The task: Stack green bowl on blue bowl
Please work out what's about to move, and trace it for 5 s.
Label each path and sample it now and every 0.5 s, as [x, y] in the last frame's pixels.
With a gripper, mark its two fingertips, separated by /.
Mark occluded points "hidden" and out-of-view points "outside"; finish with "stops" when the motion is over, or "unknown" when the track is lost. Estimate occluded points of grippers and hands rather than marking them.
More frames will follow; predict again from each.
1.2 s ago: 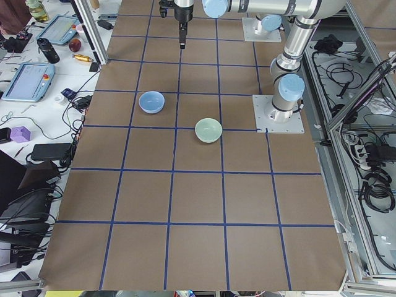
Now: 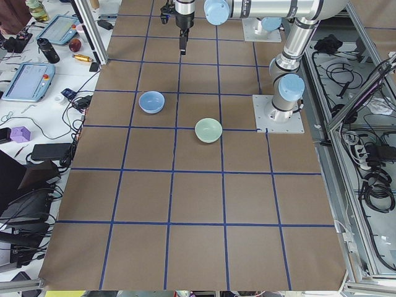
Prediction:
green bowl: [209, 131] [209, 131] [209, 131] [209, 131] [209, 131] [209, 131] [202, 128] [193, 124] [183, 119] [171, 111] [159, 103]
robot gripper: [183, 55]/[183, 50] [183, 72]/[183, 67] [190, 98]/[191, 92] [198, 125]/[200, 118] [203, 142]/[205, 136] [203, 146]/[205, 140] [197, 143]/[199, 138] [190, 138]/[191, 134] [181, 132]/[182, 129] [169, 123]/[169, 121] [157, 114]/[157, 112]

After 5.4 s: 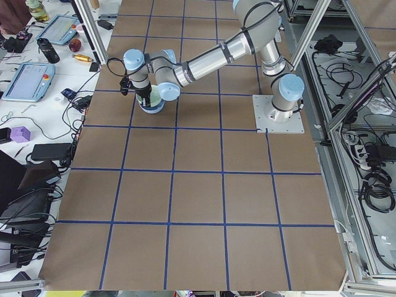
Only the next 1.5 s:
robot gripper: [147, 108]/[148, 105] [149, 98]/[150, 94] [159, 78]/[159, 73] [175, 50]/[175, 45]

